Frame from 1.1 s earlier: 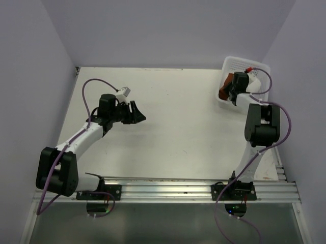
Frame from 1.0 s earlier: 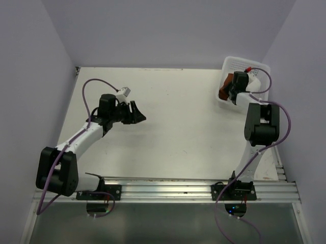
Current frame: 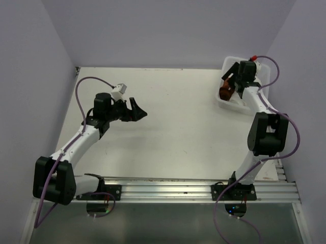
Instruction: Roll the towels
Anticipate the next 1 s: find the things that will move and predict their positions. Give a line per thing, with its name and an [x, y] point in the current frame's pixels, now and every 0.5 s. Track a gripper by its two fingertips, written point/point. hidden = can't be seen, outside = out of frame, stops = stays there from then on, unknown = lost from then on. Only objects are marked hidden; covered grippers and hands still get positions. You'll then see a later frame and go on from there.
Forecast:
robot's left gripper: [135, 113]/[146, 114] [122, 106]/[136, 106] [100, 103]/[118, 101]
robot's right gripper: [225, 77]/[235, 86] [211, 89]/[226, 95] [201, 109]/[219, 109]

